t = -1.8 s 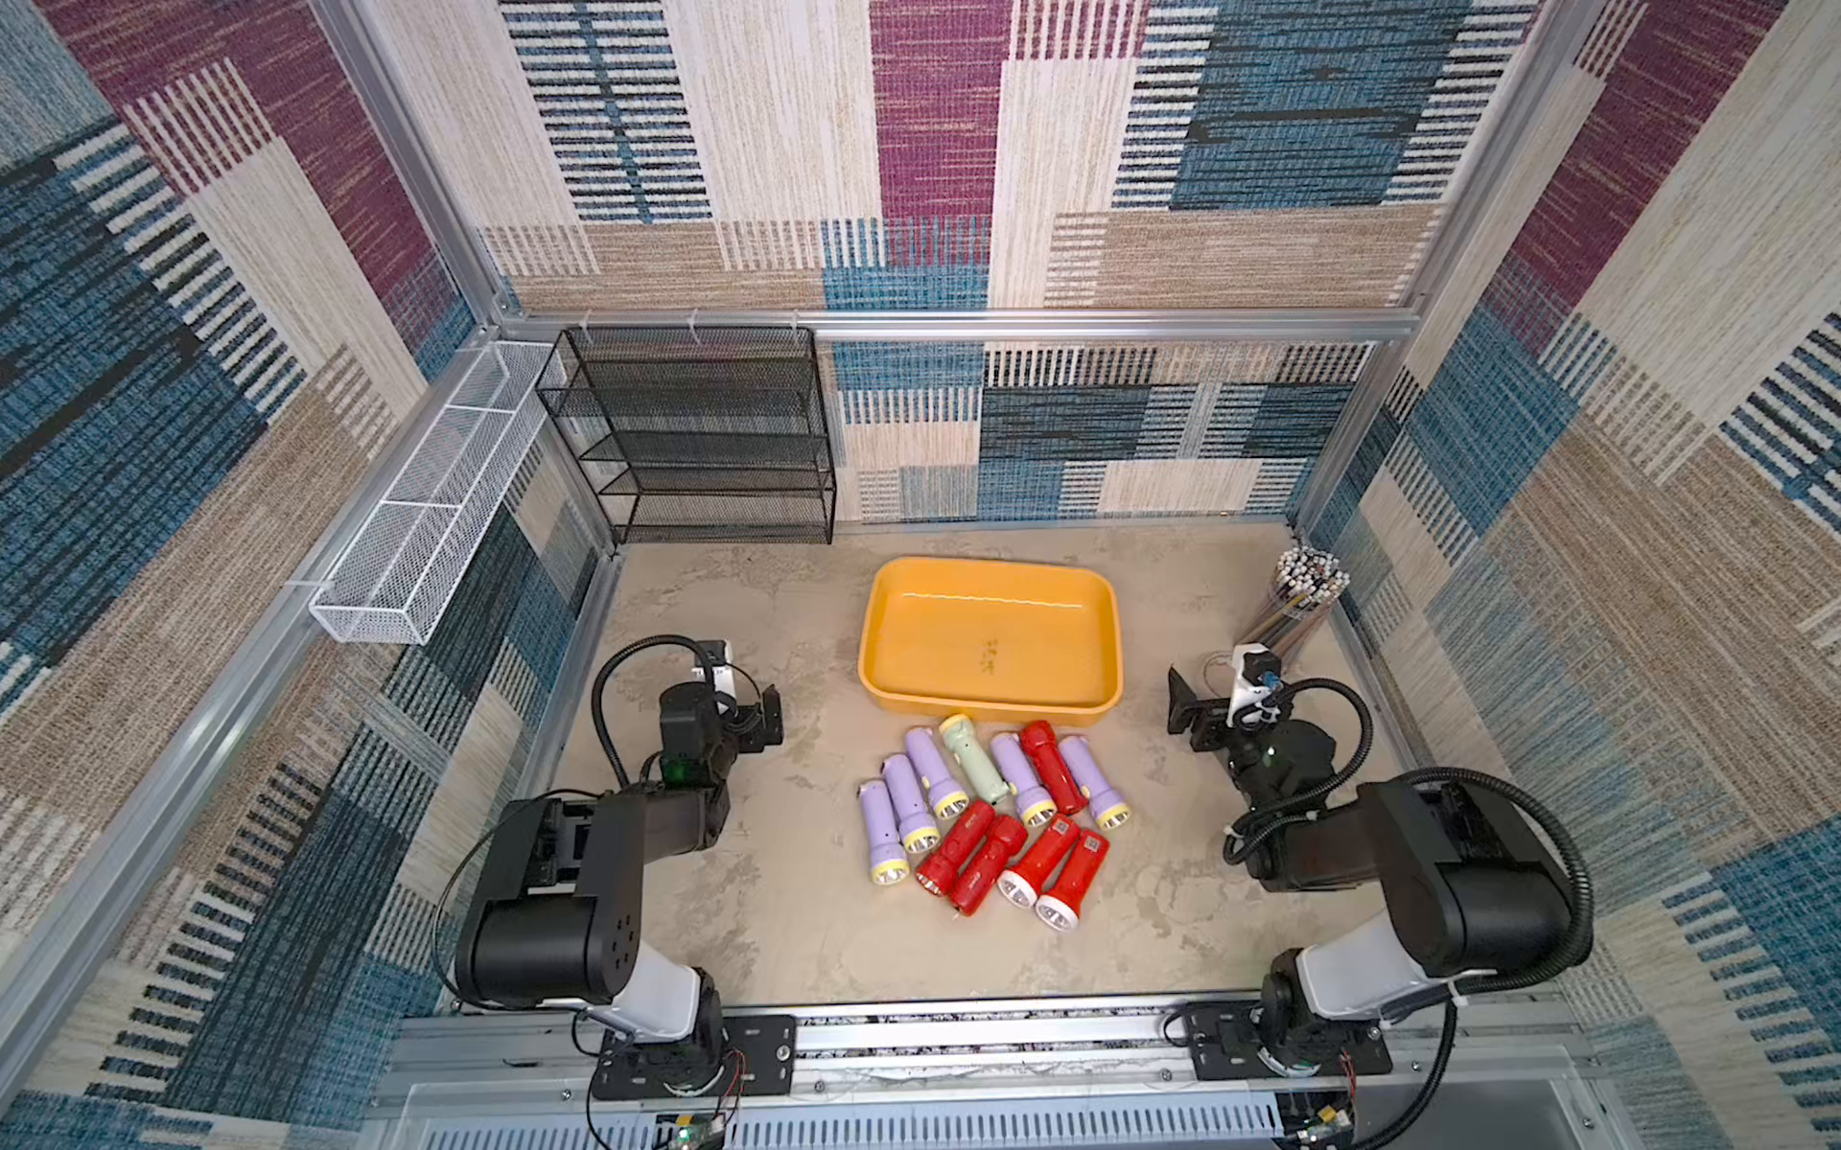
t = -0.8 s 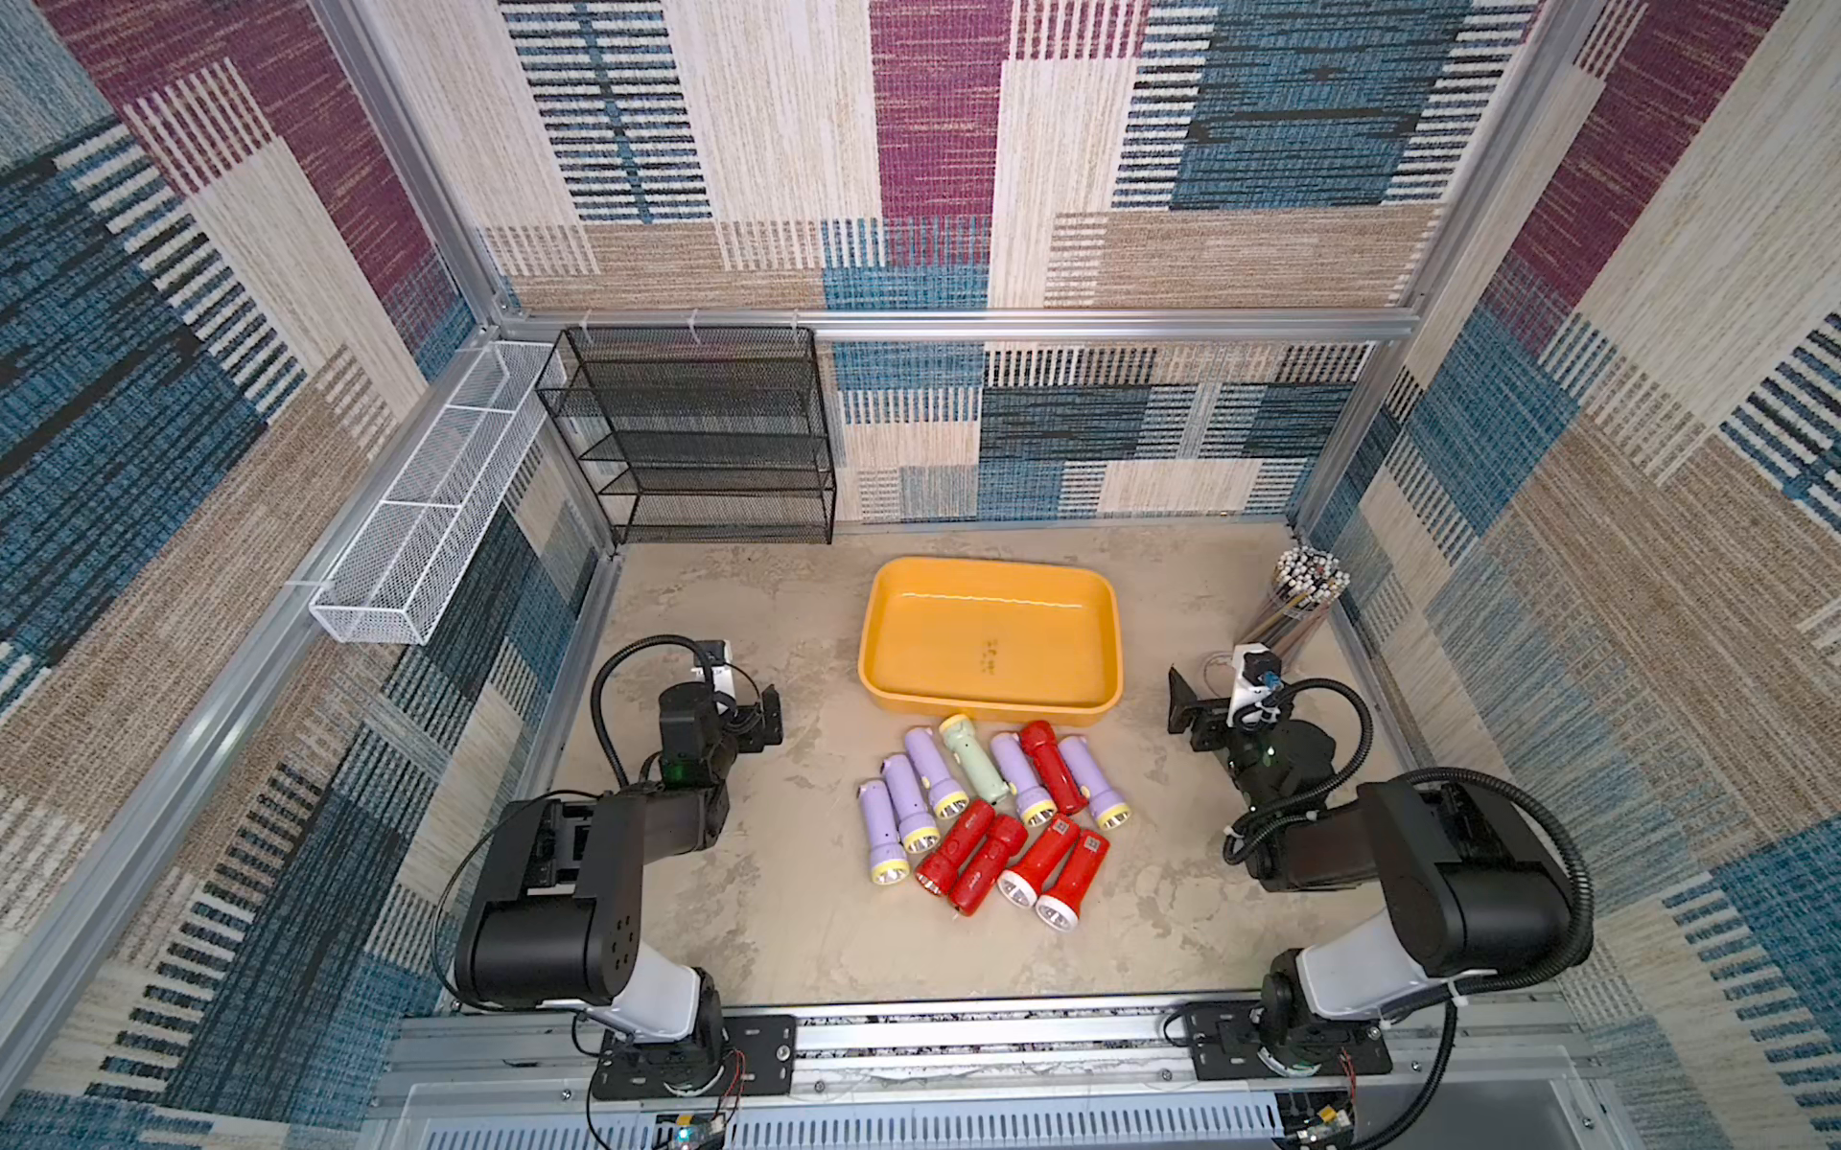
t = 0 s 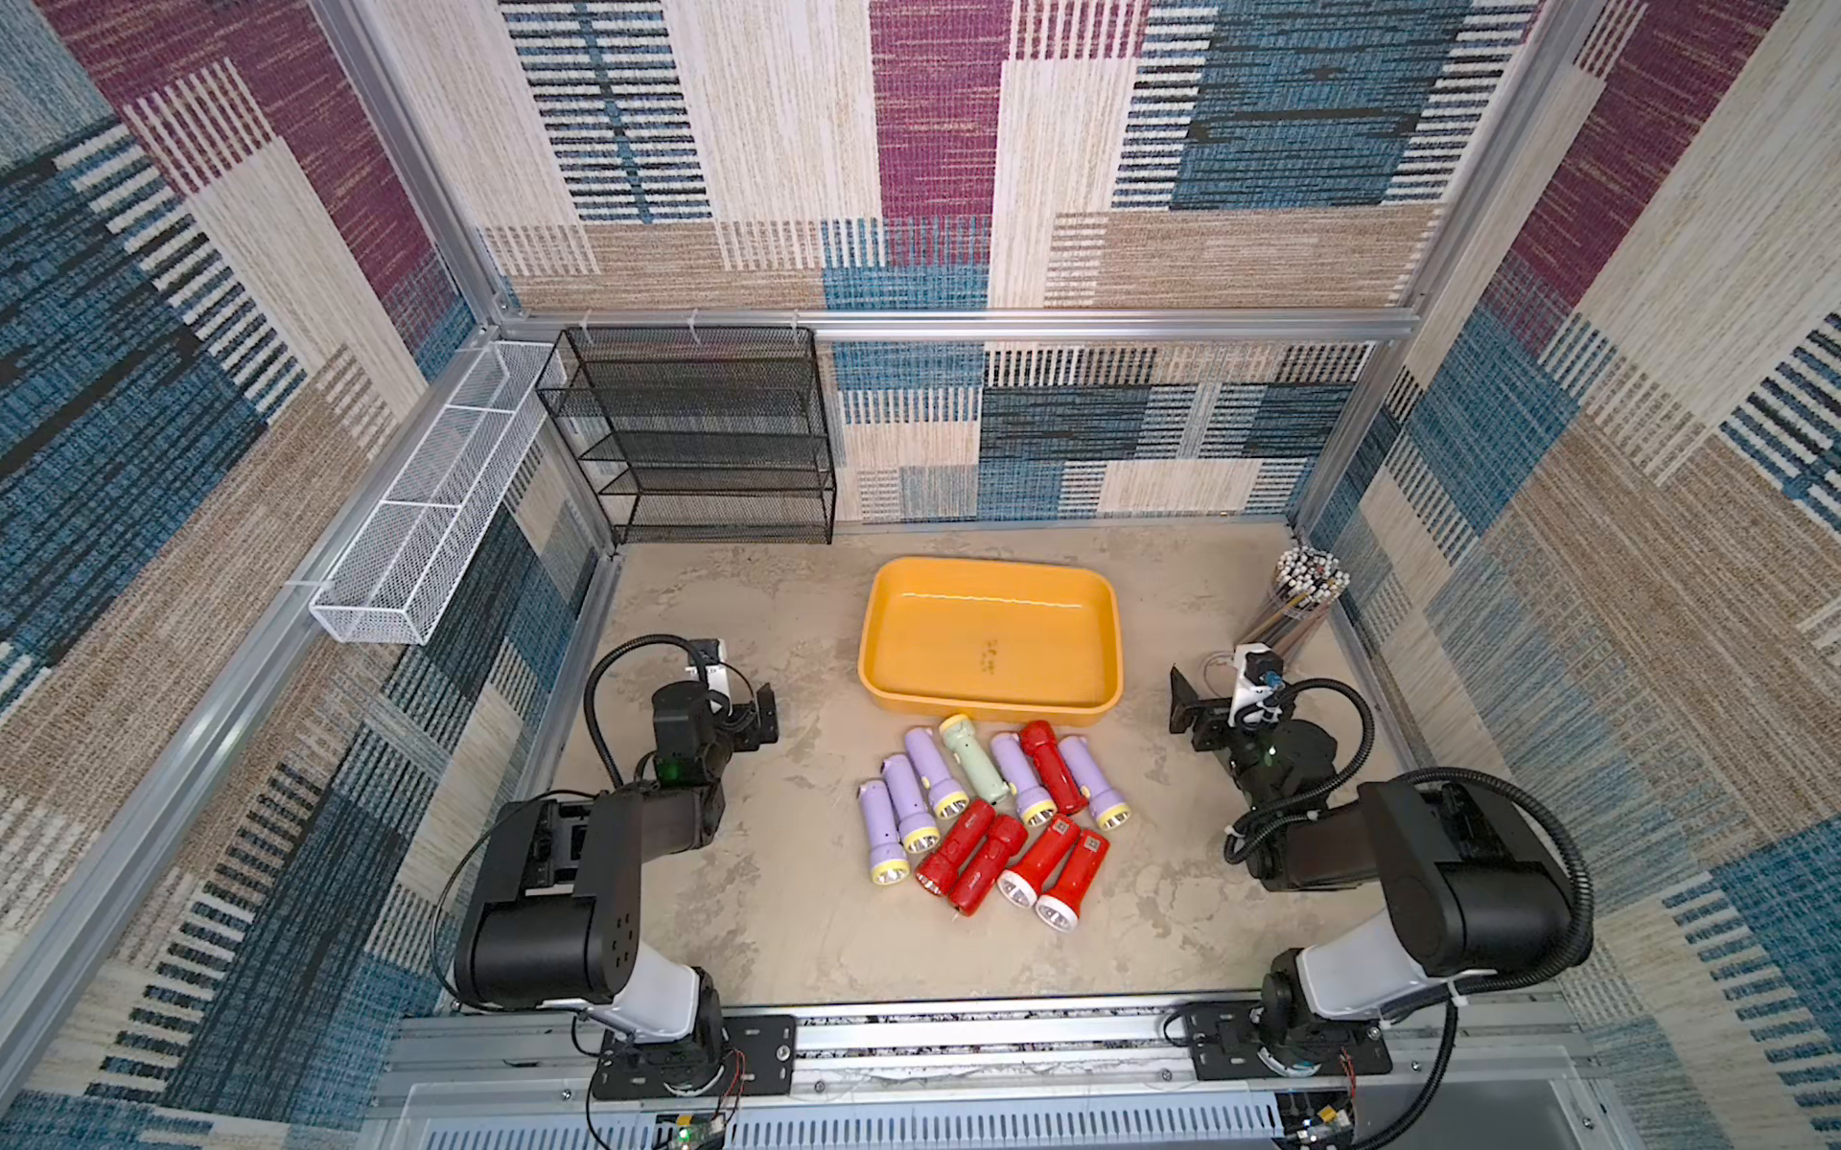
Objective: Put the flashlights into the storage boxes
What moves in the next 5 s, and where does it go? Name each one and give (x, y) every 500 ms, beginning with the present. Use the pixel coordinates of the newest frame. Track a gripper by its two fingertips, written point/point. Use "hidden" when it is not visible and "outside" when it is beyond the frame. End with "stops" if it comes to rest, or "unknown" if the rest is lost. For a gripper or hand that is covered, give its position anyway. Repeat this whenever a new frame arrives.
robot's left gripper: (698, 692)/(768, 690) (700, 691)/(770, 689) (698, 674)/(765, 674) (745, 637)/(816, 643) (835, 659)/(907, 674) (828, 672)/(900, 673) (843, 690)/(909, 690) (844, 720)/(915, 723) (914, 744)/(984, 766) (908, 754)/(983, 786) (899, 748)/(975, 780)
robot's right gripper: (1175, 671)/(1247, 665) (1176, 670)/(1248, 664) (1203, 596)/(1279, 610) (1177, 602)/(1249, 625) (1071, 667)/(1144, 667) (1058, 702)/(1123, 698) (1060, 746)/(1108, 742) (1065, 765)/(1109, 763) (1067, 762)/(1107, 761) (1071, 773)/(1104, 771) (1083, 766)/(1111, 765)

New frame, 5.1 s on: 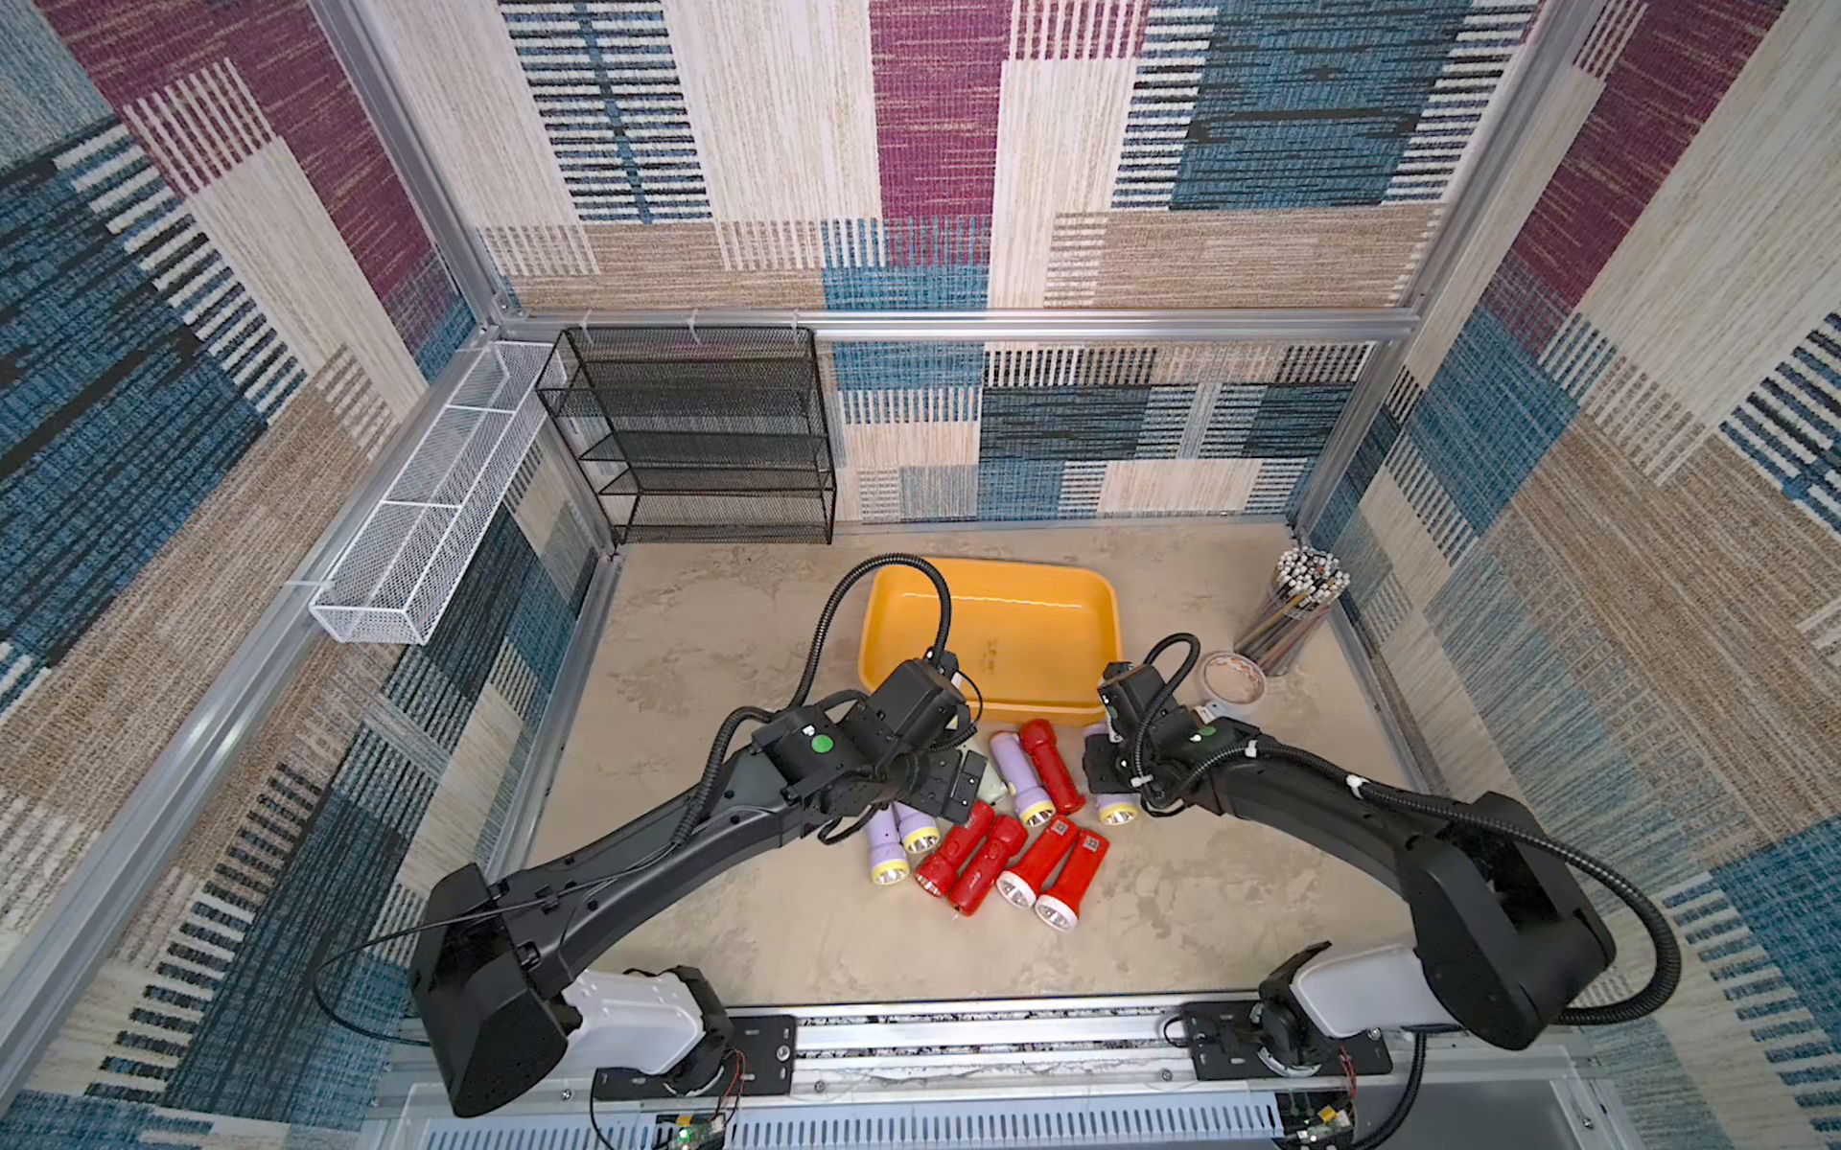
purple flashlight: (1108, 776) (1093, 712) (1056, 616) hidden (1070, 630) (1067, 640) (1076, 661) (1081, 661) (1079, 629) stops
robot's left gripper: (898, 747)/(975, 778) (903, 734)/(980, 765) (918, 705)/(994, 738) (910, 708)/(984, 739) (916, 721)/(988, 753) (924, 735)/(992, 767) (926, 731)/(994, 762) (925, 728)/(993, 760) (917, 728)/(985, 760) (914, 729)/(983, 760) (941, 732)/(1011, 768)
robot's right gripper: (1085, 764)/(1113, 763) (1073, 708)/(1102, 707) (1034, 597)/(1062, 594) (1054, 590)/(1081, 588) (1063, 624)/(1092, 621) (1038, 614)/(1067, 611) (1046, 628)/(1081, 623) (1060, 661)/(1089, 657) (1061, 610)/(1088, 607) (1074, 596)/(1118, 592) (1071, 680)/(1117, 677)

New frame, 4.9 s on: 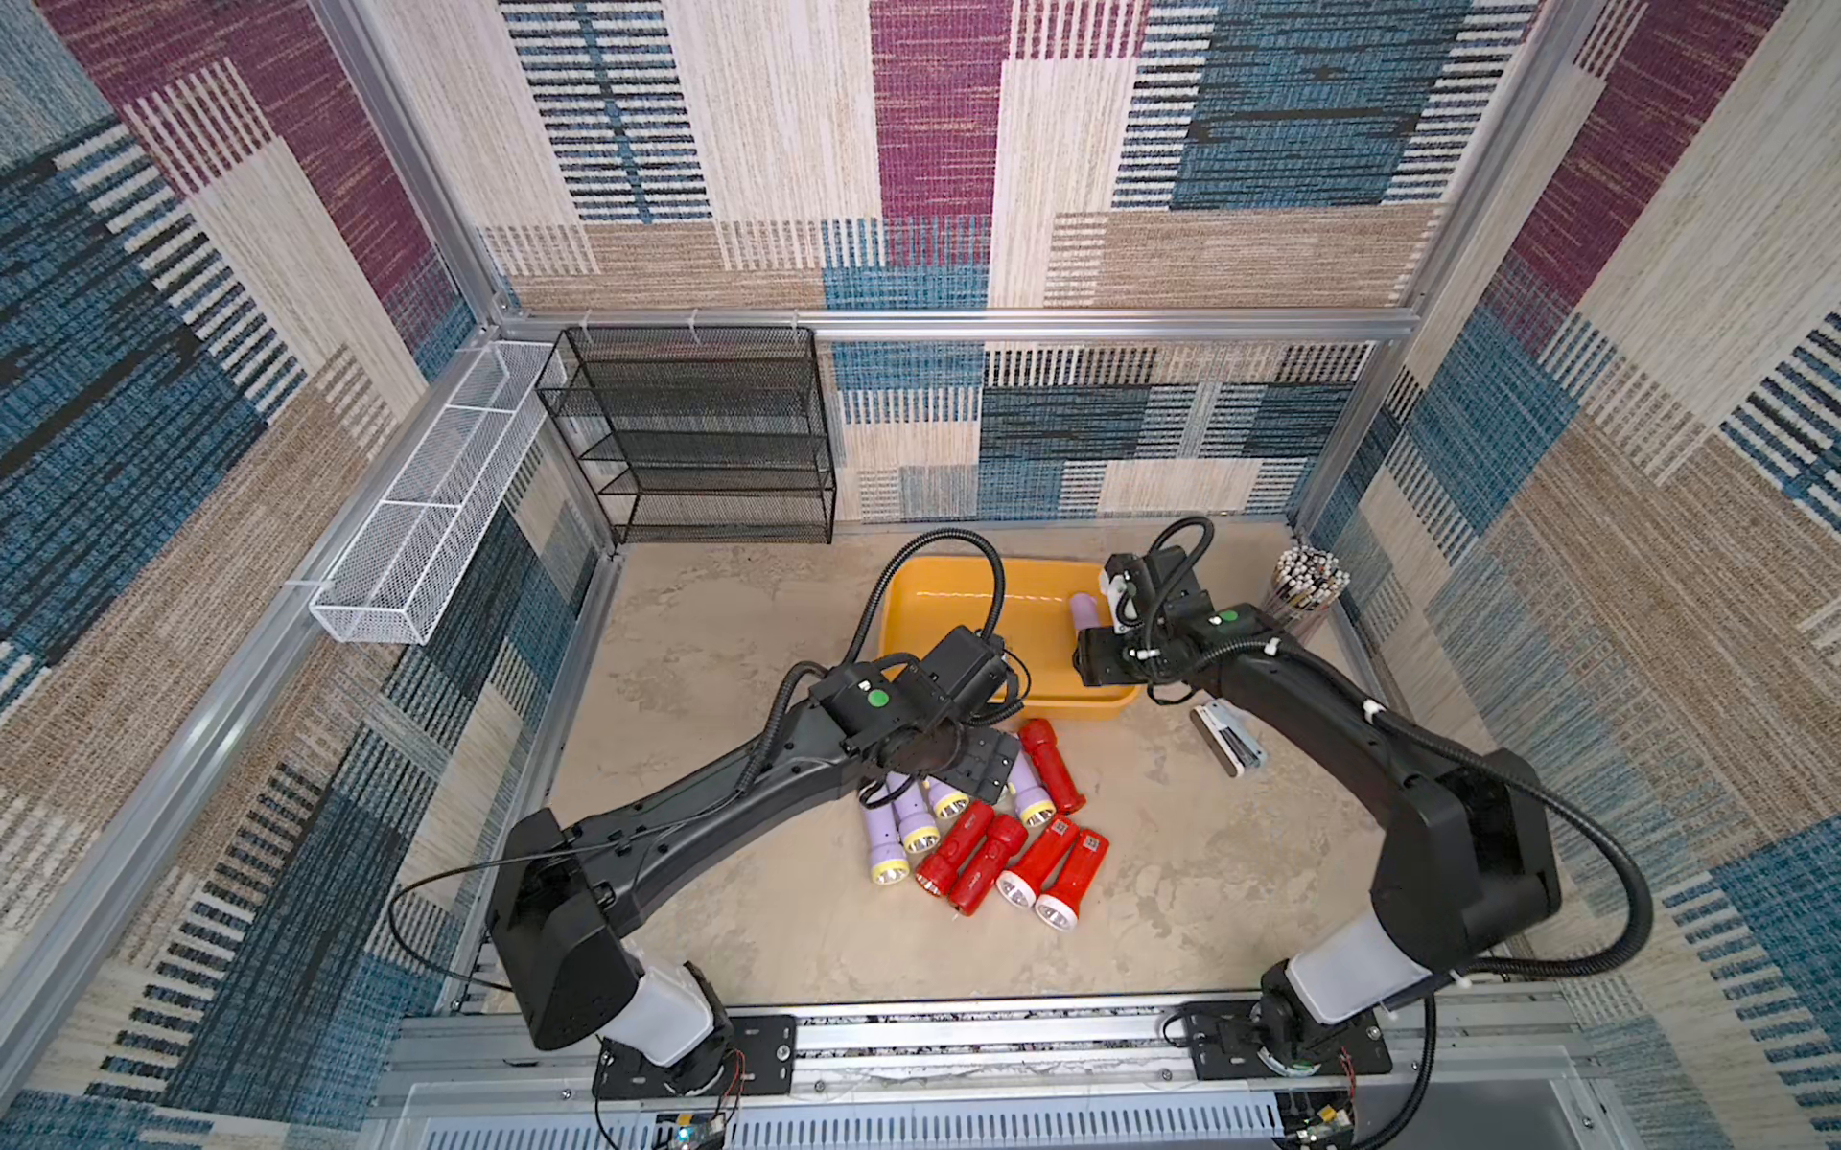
all-red flashlight: (1053, 765) (1053, 765) (1053, 765) (1050, 762) (1055, 753) (1062, 742) (1039, 673) (1048, 630) (1056, 608) stops
robot's left gripper: (935, 733)/(1004, 767) (907, 762)/(981, 798) (880, 782)/(955, 812) (882, 780)/(958, 810) (879, 781)/(955, 811) (879, 780)/(955, 809) (899, 756)/(975, 788) (918, 714)/(993, 747) (926, 704)/(999, 733) (922, 709)/(994, 737) (910, 710)/(984, 739)
robot's right gripper: (1074, 661)/(1120, 659) (1069, 738)/(1109, 734) (1054, 763)/(1087, 760) (1044, 779)/(1079, 774) (1040, 771)/(1067, 766) (1045, 752)/(1070, 747) (1021, 683)/(1047, 678) (1019, 621)/(1043, 618) (1040, 613)/(1065, 612) (1033, 612)/(1071, 611) (1037, 586)/(1084, 585)

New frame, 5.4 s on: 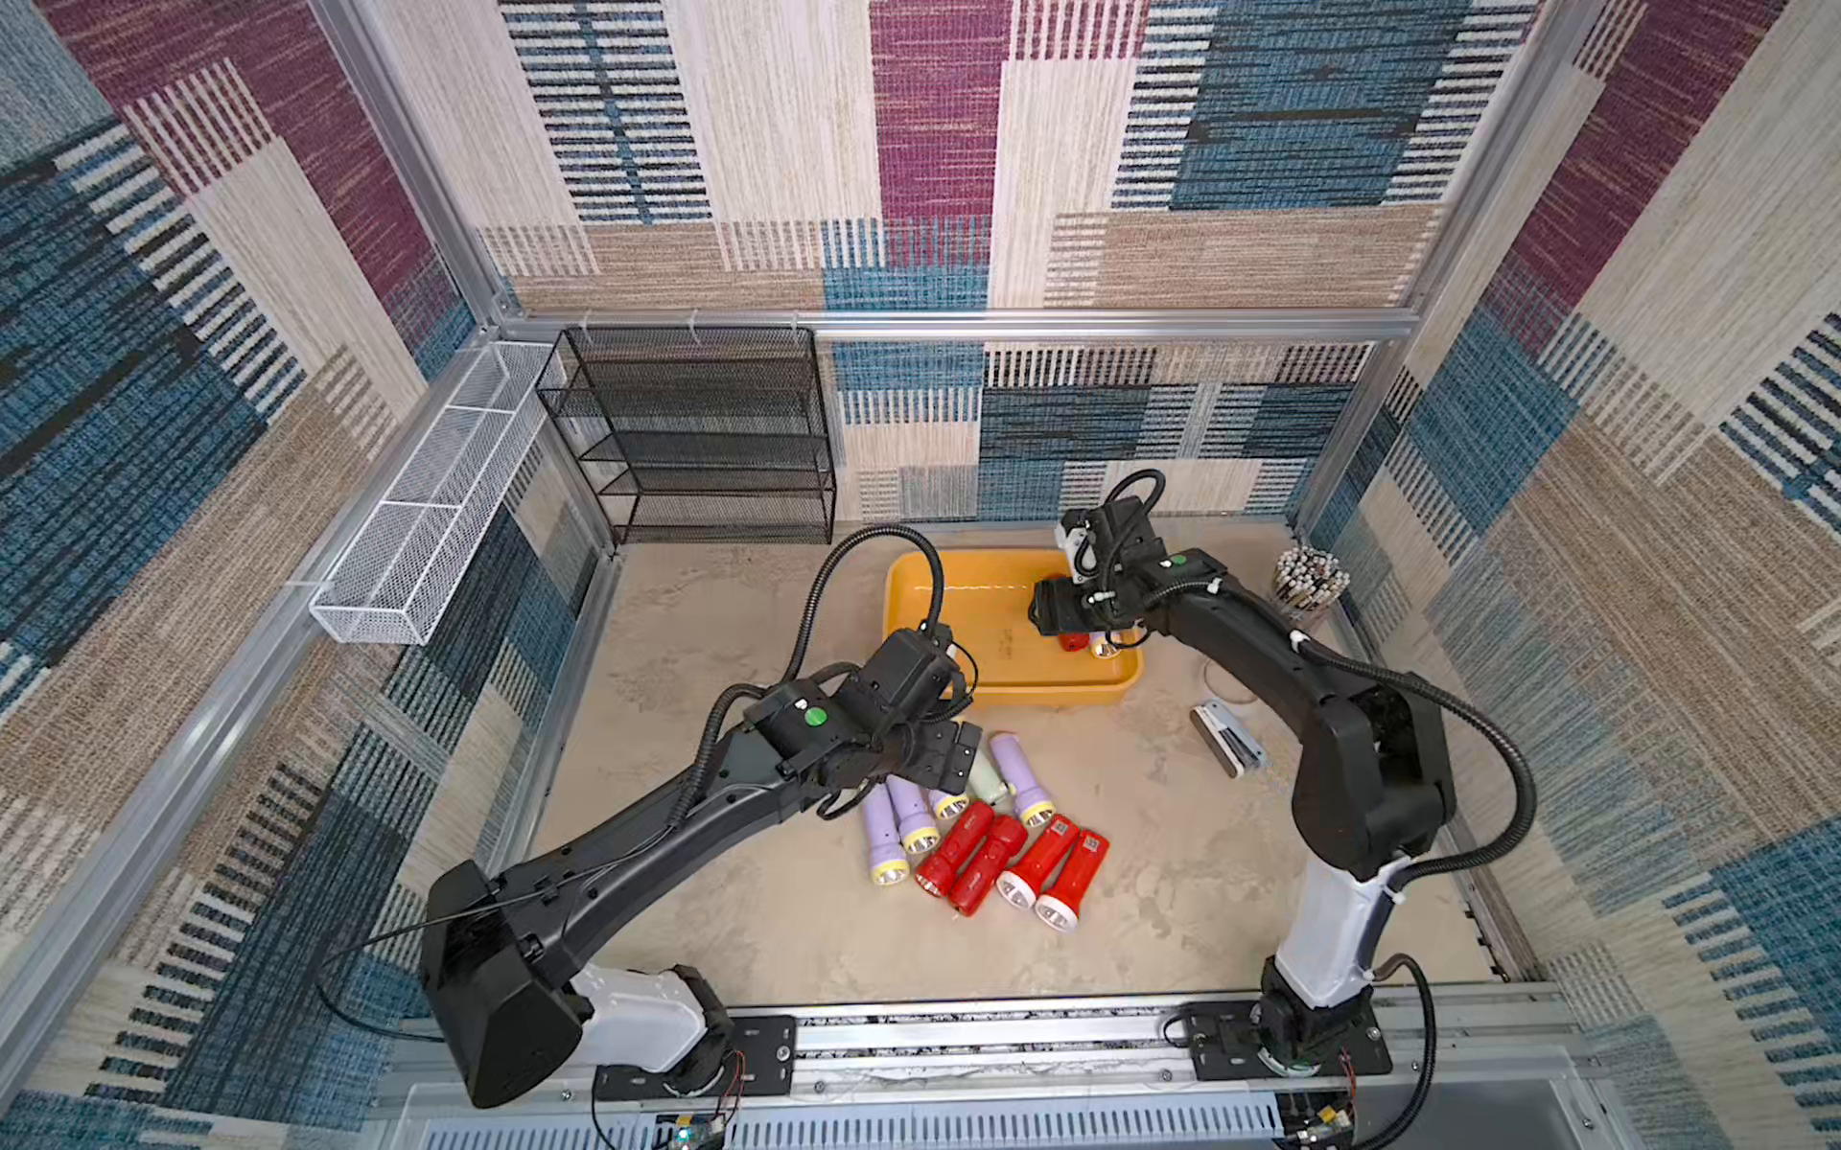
purple flashlight: (1021, 776) (1021, 776) (1021, 776) (1021, 776) (1024, 776) (1035, 765) (1022, 707) (1009, 635) (1030, 611) (1041, 621) (1041, 621)
robot's left gripper: (895, 724)/(970, 751) (878, 758)/(954, 780) (873, 783)/(948, 802) (877, 778)/(952, 798) (880, 776)/(955, 797) (876, 776)/(951, 797) (878, 770)/(953, 793) (881, 744)/(957, 768) (888, 739)/(961, 763) (900, 731)/(972, 755) (889, 748)/(962, 769)
robot's right gripper: (1031, 614)/(1079, 610) (1036, 715)/(1075, 709) (1015, 744)/(1052, 738) (998, 750)/(1034, 744) (996, 758)/(1030, 752) (1004, 749)/(1030, 744) (996, 685)/(1024, 680) (982, 596)/(1008, 592) (1012, 594)/(1037, 591) (1017, 602)/(1055, 596) (1010, 613)/(1051, 605)

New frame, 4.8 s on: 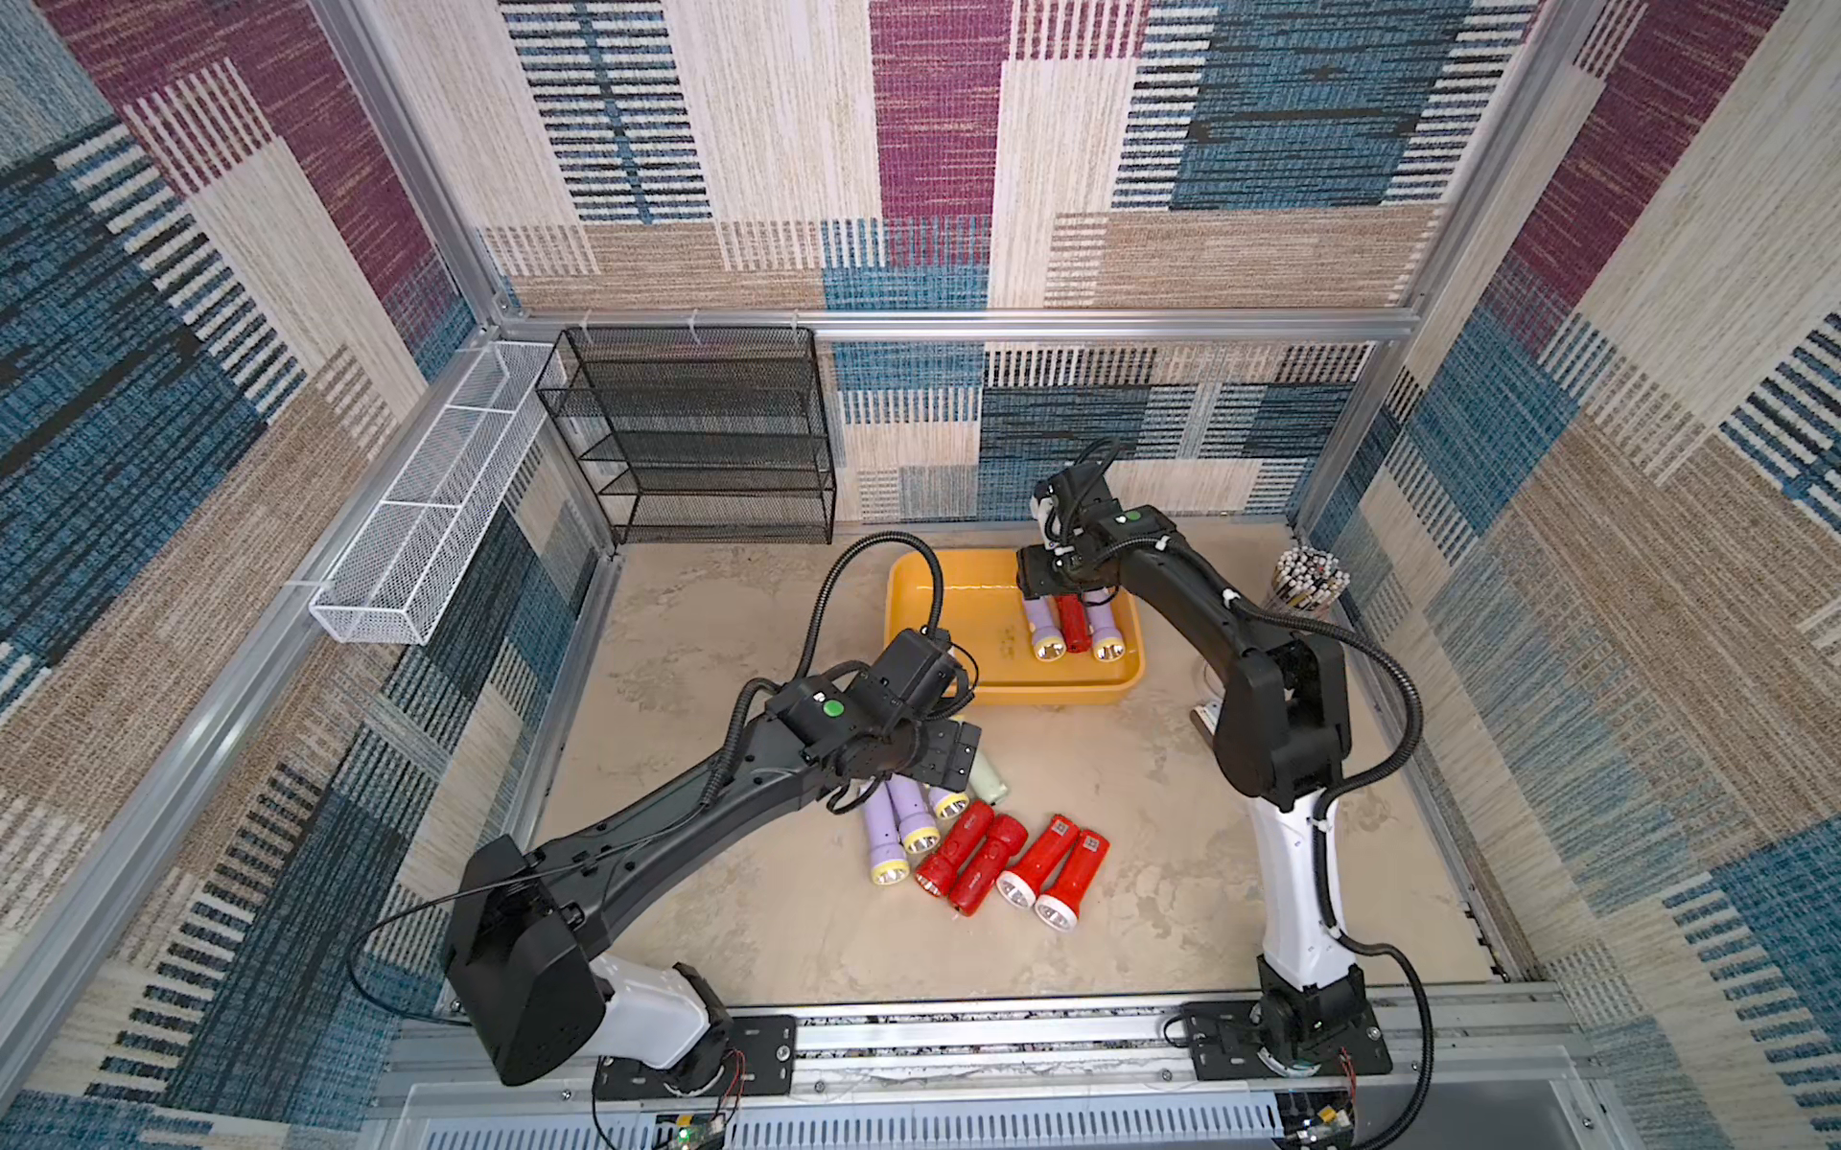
pale green flashlight: (975, 759) (975, 759) (975, 759) (975, 759) (975, 759) (975, 757) (980, 743) (973, 688) (988, 617) (998, 617) (1003, 616)
robot's left gripper: (896, 731)/(969, 754) (877, 772)/(950, 791) (867, 797)/(941, 812) (866, 805)/(939, 818) (863, 803)/(937, 816) (861, 806)/(934, 819) (857, 805)/(931, 818) (861, 798)/(935, 812) (869, 772)/(944, 789) (878, 762)/(952, 781) (879, 759)/(952, 779)
robot's right gripper: (1018, 582)/(1058, 576) (1012, 661)/(1055, 651) (1030, 744)/(1072, 735) (999, 769)/(1037, 760) (973, 770)/(1008, 760) (964, 773)/(998, 761) (973, 764)/(998, 756) (966, 711)/(993, 702) (976, 628)/(1001, 623) (987, 621)/(1012, 618) (988, 622)/(1021, 618)

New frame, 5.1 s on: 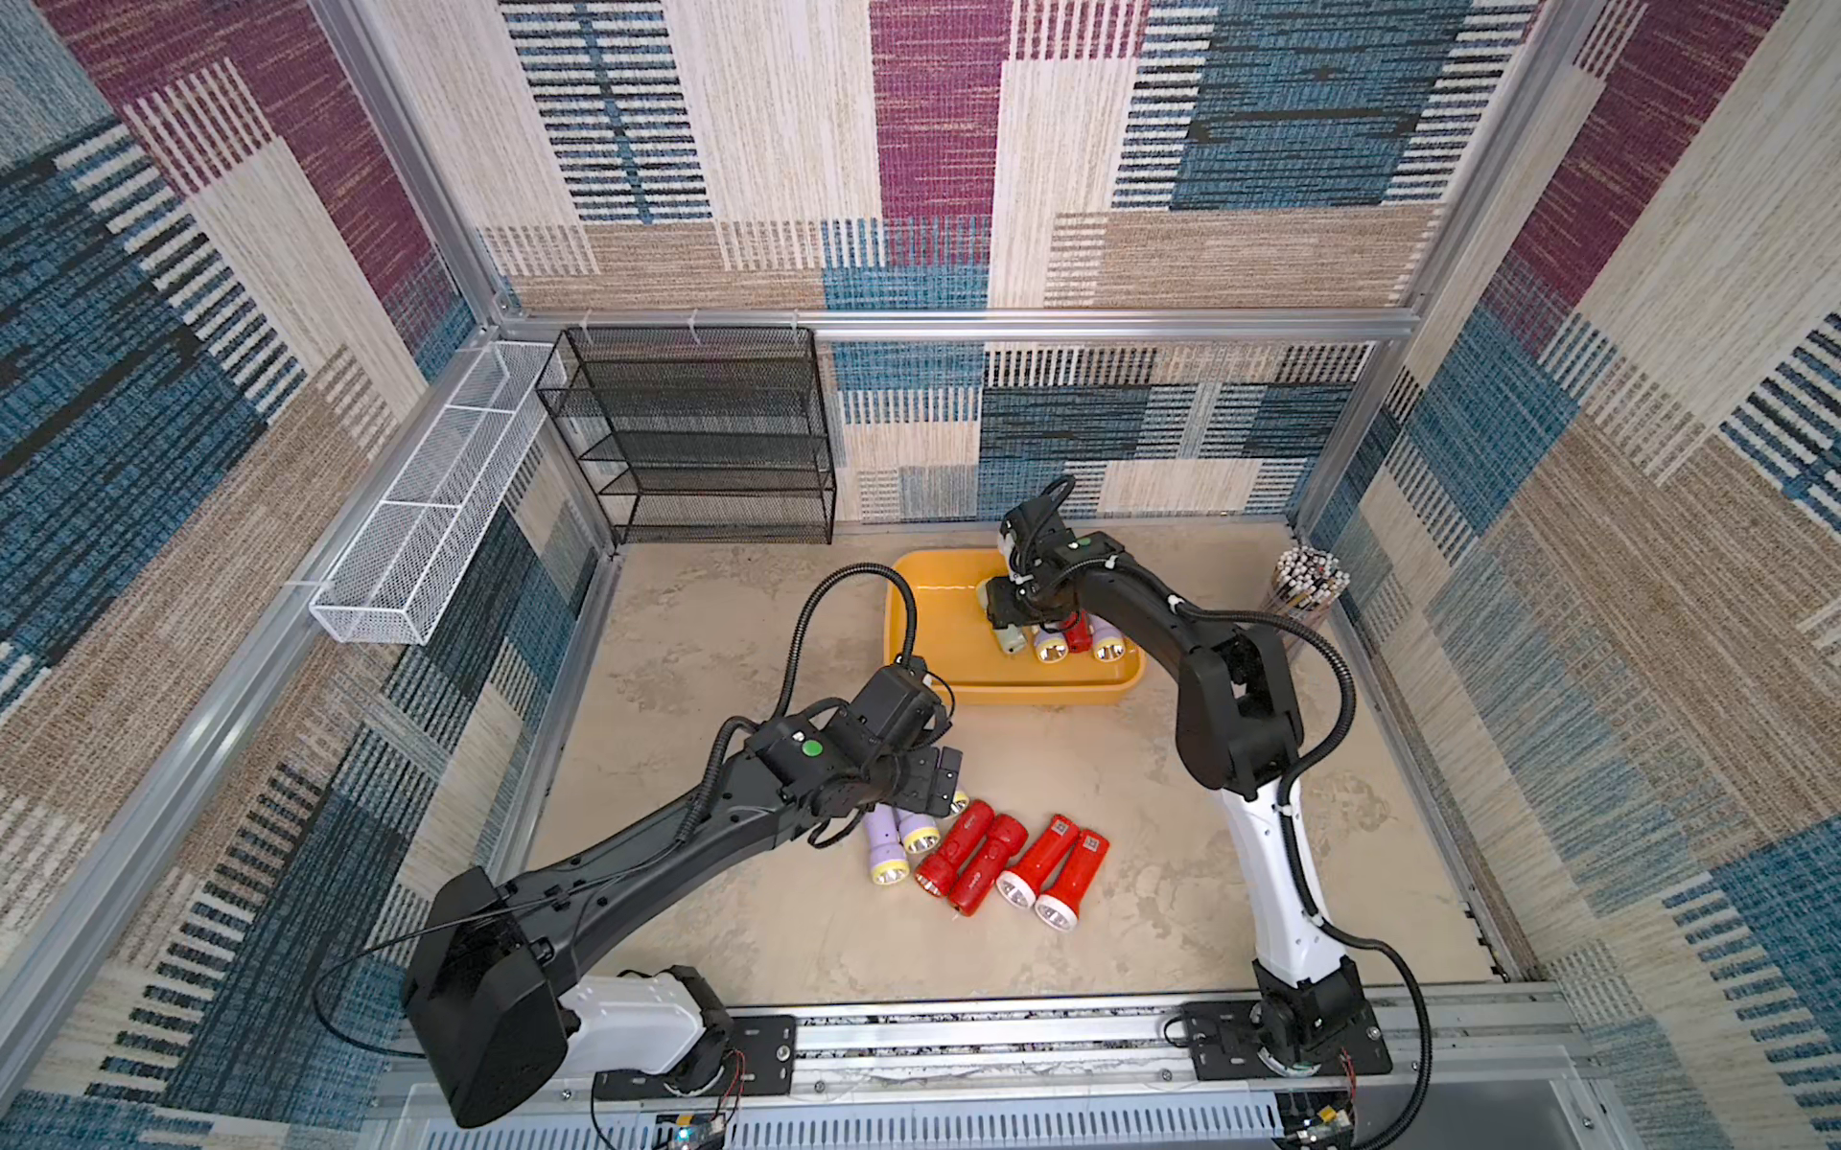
purple flashlight: (938, 770) (938, 770) (938, 770) (938, 770) (938, 770) (938, 770) (938, 770) (939, 772) (946, 764) (944, 721) (935, 684)
robot's left gripper: (878, 757)/(952, 776) (877, 758)/(951, 778) (873, 756)/(946, 775) (867, 759)/(941, 777) (851, 799)/(926, 807) (829, 823)/(905, 823) (826, 825)/(903, 826) (820, 829)/(897, 829) (816, 830)/(893, 830) (819, 820)/(896, 821) (823, 793)/(902, 798)
robot's right gripper: (989, 614)/(1023, 610) (952, 613)/(984, 608) (960, 617)/(991, 613) (973, 612)/(1006, 607) (983, 712)/(1017, 703) (944, 743)/(977, 732) (915, 744)/(947, 733) (911, 759)/(942, 748) (917, 751)/(941, 742) (912, 706)/(938, 696) (926, 612)/(951, 606)

